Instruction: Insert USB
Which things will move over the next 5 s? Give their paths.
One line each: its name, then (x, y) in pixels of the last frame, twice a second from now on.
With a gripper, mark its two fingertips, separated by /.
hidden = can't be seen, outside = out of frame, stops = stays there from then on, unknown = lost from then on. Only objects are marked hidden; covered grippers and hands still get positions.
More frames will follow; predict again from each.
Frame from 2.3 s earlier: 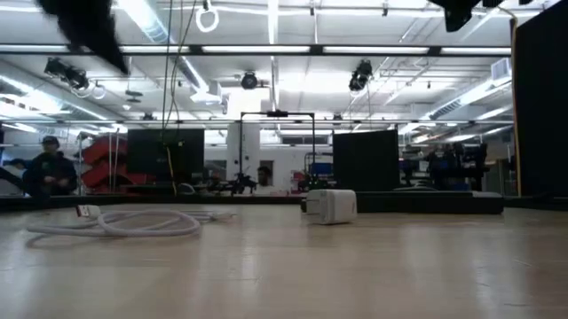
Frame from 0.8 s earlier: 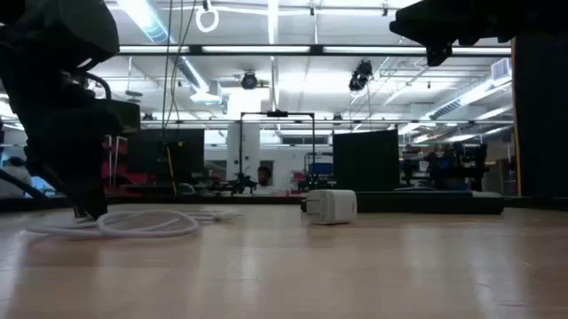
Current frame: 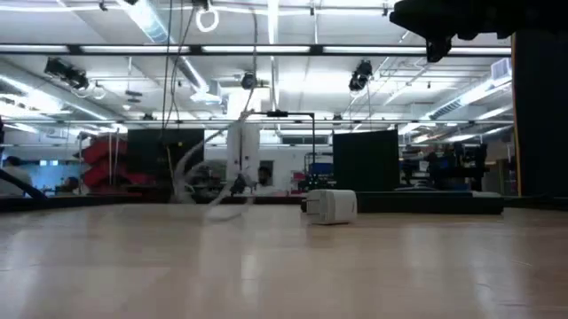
white USB cable: (220, 149) (276, 166) (300, 173) (320, 161) (320, 158) (317, 158) stops
left gripper: outside outside outside (294, 28)/(291, 32) (316, 7)/(312, 12) (330, 0)/(325, 3) (329, 0)/(324, 3) (330, 0)/(325, 1) (331, 0)/(326, 0) (331, 0)/(327, 0) (332, 0)/(326, 6)
right gripper: (394, 5)/(390, 18) (380, 2)/(375, 7) outside outside (337, 0)/(327, 8) (329, 0)/(319, 17) (326, 1)/(320, 12) (325, 2)/(322, 7) (326, 1)/(323, 4) (326, 0)/(324, 3) (329, 0)/(321, 10)

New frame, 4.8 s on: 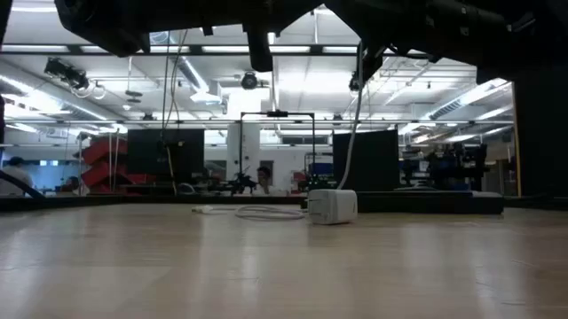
white USB cable: (314, 158) (311, 158) (310, 161) (309, 164) (300, 165) (300, 164) (299, 163) (295, 159) (298, 158) stops
left gripper: (331, 0)/(327, 1) (335, 1)/(325, 13) (341, 3)/(328, 19) (348, 4)/(331, 24) (350, 22)/(333, 30) (351, 19)/(337, 27) (350, 13)/(336, 22) outside (346, 0)/(335, 1) (366, 0)/(357, 5) (372, 1)/(363, 7)
right gripper: (326, 0)/(323, 4) (333, 0)/(319, 20) (329, 6)/(318, 29) (326, 12)/(318, 38) (317, 19)/(313, 32) (320, 22)/(318, 31) (323, 16)/(321, 24) (333, 0)/(331, 2) (342, 0)/(340, 0) stops

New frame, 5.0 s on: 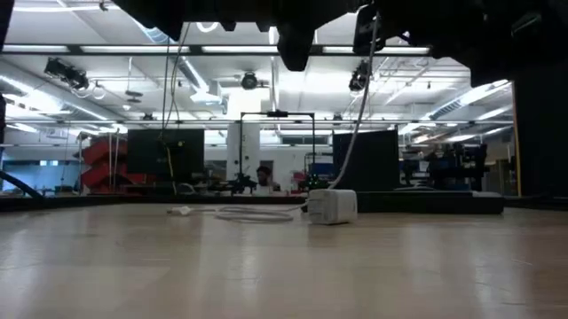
white USB cable: (300, 159) (282, 162) (279, 159) (273, 158) (261, 158) (254, 159) stops
left gripper: (372, 1)/(363, 7) (364, 20)/(355, 26) (343, 3)/(337, 6) (331, 0)/(326, 0) outside (280, 0)/(275, 0) stops
right gripper: (345, 0)/(343, 0) (338, 0)/(334, 9) (337, 0)/(330, 0) (328, 0)/(322, 0) (332, 0)/(326, 0) (318, 0)/(311, 0) outside outside (285, 0)/(279, 0) (283, 0)/(279, 3) (281, 0)/(279, 5)

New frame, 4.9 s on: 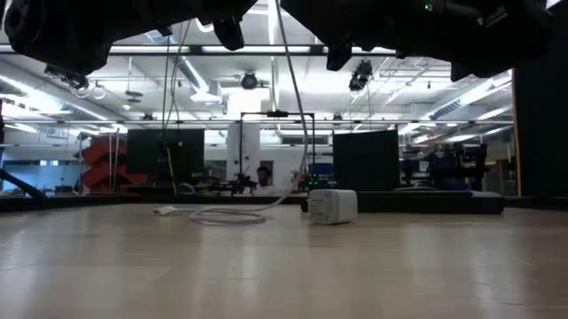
white USB cable: (251, 159) (252, 159) (253, 159) (253, 160) (252, 161) (248, 161) (249, 162) (248, 163) (246, 164) (243, 164) (240, 165)
left gripper: (277, 0)/(272, 0) (280, 0)/(274, 0) (283, 0)/(278, 0) (284, 0)/(279, 1) (285, 0)/(279, 4) (288, 3)/(277, 13) (295, 1)/(278, 19) (296, 2)/(278, 22) (297, 4)/(279, 26) (297, 7)/(278, 30) (296, 12)/(277, 35)
right gripper: (281, 0)/(279, 4) (282, 0)/(280, 0) (284, 0)/(281, 0) (283, 0)/(281, 2) (283, 1)/(280, 5) (280, 9)/(278, 15) (280, 12)/(278, 19) (279, 18)/(277, 25) (274, 23)/(272, 30) (271, 29)/(270, 36) (270, 35)/(268, 42)

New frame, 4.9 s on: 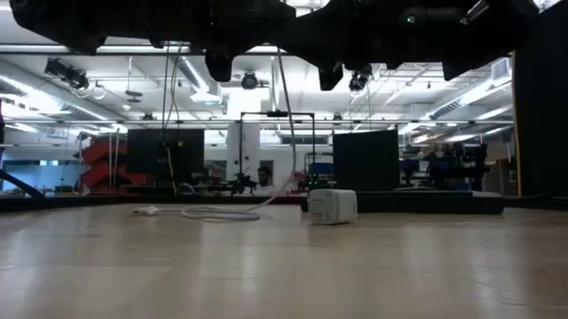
white USB cable: (240, 165) (240, 165) (240, 165) (240, 165) (239, 165) (238, 166) (228, 163) (214, 162) (210, 166) (213, 170) (213, 175)
left gripper: (296, 11)/(277, 35) (290, 14)/(275, 33) (288, 12)/(277, 29) (290, 15)/(280, 30) (290, 24)/(283, 34) (286, 25)/(283, 34) (259, 12)/(257, 16) (232, 1)/(231, 2) (241, 4)/(243, 11) (263, 15)/(263, 26) (269, 34)/(270, 44)
right gripper: (270, 34)/(268, 41) (269, 36)/(267, 43) (268, 37)/(267, 44) (268, 39)/(267, 46) (268, 44)/(267, 51) (269, 47)/(268, 55) (277, 43)/(277, 50) (305, 72)/(308, 79) (341, 138)/(350, 139) (347, 165)/(357, 163) (340, 186)/(346, 180)

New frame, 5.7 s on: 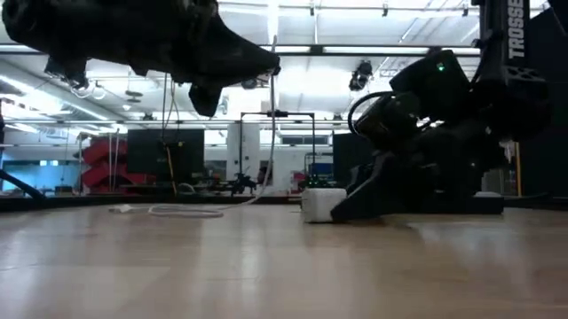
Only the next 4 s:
white USB cable: (213, 181) (209, 189) (206, 197) (193, 203) (172, 207) (159, 209) stops
white USB wall charger: (324, 206) (317, 197) (310, 188) (316, 186) (321, 187) (320, 187) (320, 185) (317, 179) (316, 175)
left gripper: (279, 59)/(279, 69) (291, 96)/(289, 105) (303, 132)/(300, 141) (283, 166)/(280, 172) (227, 202)/(221, 204) (194, 213)/(184, 212) (231, 170)/(220, 165) (283, 155)/(272, 153) (306, 172)/(290, 175)
right gripper: (331, 214)/(329, 205) (324, 204)/(323, 196) (316, 194)/(317, 187) (322, 193)/(323, 184) (327, 194)/(327, 185) (327, 193)/(327, 184) (326, 192)/(326, 183) (324, 185)/(324, 177) (323, 181)/(323, 174)

